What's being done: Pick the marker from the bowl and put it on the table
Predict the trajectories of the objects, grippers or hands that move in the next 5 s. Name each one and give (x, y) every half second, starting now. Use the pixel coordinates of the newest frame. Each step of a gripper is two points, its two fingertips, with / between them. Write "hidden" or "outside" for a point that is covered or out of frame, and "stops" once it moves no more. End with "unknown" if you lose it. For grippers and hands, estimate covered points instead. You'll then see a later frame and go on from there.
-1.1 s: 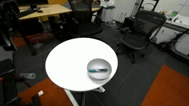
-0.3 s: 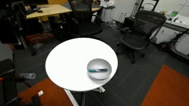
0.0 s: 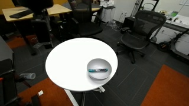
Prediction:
teal-capped marker: (98, 70) (98, 70) (98, 70) (98, 70) (98, 70) (98, 70) (98, 71) (98, 71) (98, 72) (92, 66) (86, 60)
black robot gripper: (49, 48)/(48, 41) (80, 56)/(77, 47) (94, 63)/(90, 53) (101, 67)/(97, 57) (104, 71)/(100, 61) (105, 74)/(101, 64) (105, 74)/(101, 66) (104, 73)/(102, 68) (104, 73)/(103, 70) (98, 67)/(97, 64) (93, 61)/(92, 58)

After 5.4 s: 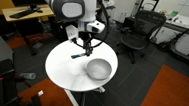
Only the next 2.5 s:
teal-capped marker: (81, 55) (77, 60) (74, 65) (74, 66) stops
black robot gripper: (88, 56)/(87, 53) (85, 60)/(84, 58) (82, 65)/(81, 62) (83, 65)/(81, 61) (84, 66)/(80, 60) (84, 67)/(79, 59)

